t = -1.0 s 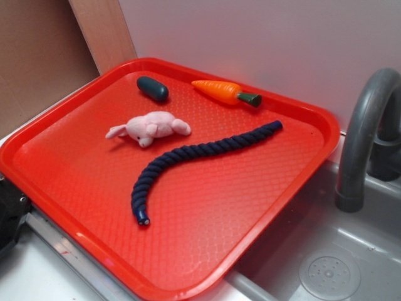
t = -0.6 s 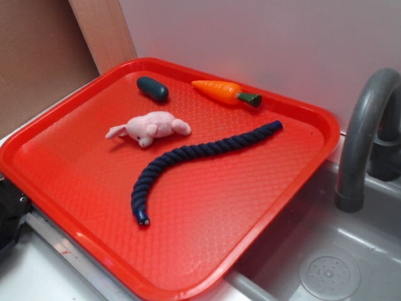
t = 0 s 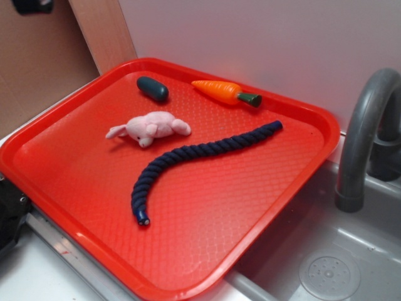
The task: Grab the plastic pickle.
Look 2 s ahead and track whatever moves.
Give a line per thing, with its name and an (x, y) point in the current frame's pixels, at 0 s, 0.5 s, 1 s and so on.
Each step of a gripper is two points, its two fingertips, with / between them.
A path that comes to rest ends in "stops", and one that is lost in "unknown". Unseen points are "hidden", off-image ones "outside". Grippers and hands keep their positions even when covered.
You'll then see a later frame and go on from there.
robot's right gripper: outside/(28, 21) (16, 26)/(64, 6) (84, 63)/(124, 46) (136, 105)/(173, 95) (150, 105)/(176, 100)

